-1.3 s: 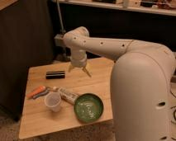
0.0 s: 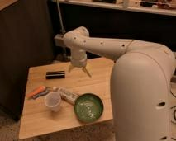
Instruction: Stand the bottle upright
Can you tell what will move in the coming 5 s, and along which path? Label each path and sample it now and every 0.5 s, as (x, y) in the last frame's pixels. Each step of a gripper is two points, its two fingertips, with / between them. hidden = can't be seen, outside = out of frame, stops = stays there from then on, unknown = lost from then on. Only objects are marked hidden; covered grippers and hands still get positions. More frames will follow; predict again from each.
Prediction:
robot's right gripper: (71, 71)/(90, 75) (71, 71)/(90, 75) (71, 71)/(89, 75) (60, 71)/(79, 70) (60, 71)/(80, 70) (57, 74)/(76, 72) (53, 79)/(72, 72) (54, 83)/(71, 76) (55, 88)/(72, 80) (59, 92)/(75, 84) (61, 93)/(77, 85)

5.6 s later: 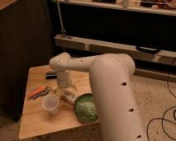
clear plastic bottle with white cap: (67, 95) (67, 95) (67, 95) (67, 95) (63, 93) (65, 87) (71, 79) (74, 75) (74, 73) (75, 68) (75, 69)
robot's right gripper: (59, 99)/(74, 89) (60, 100)/(74, 90) (62, 97)/(74, 87) (62, 96)/(71, 88) (62, 92)/(64, 90) (66, 83)/(67, 83) (71, 74)/(72, 74) (74, 71)/(76, 71) (74, 69)/(75, 69) (75, 65)/(76, 64) (75, 65)/(76, 65)

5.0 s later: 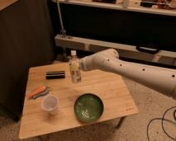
clear plastic bottle with white cap: (75, 69) (76, 68) (76, 68) (74, 67) (74, 67) (74, 67) (73, 69) (73, 72) (73, 75) (74, 78) (77, 81)
robot's right gripper: (75, 65)/(76, 65) (76, 65)/(77, 65) (76, 65)/(77, 65) (74, 65)/(74, 64) (74, 65)/(74, 64) (75, 66)/(75, 65) (74, 68)/(73, 68) (72, 71)/(72, 70) (72, 74)/(72, 73) (76, 77)/(76, 77) (77, 79)/(77, 78)

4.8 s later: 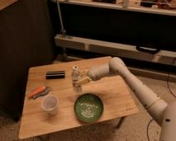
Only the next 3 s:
clear plastic bottle with white cap: (76, 80) (77, 81) (77, 83) (77, 86) (78, 87) (77, 88) (77, 89)
robot's right gripper: (77, 78)/(77, 78) (77, 79)/(77, 78) (77, 82)/(76, 81) (76, 82)/(76, 82) (77, 87)/(75, 81) (80, 93)/(76, 79) (81, 93)/(76, 79)

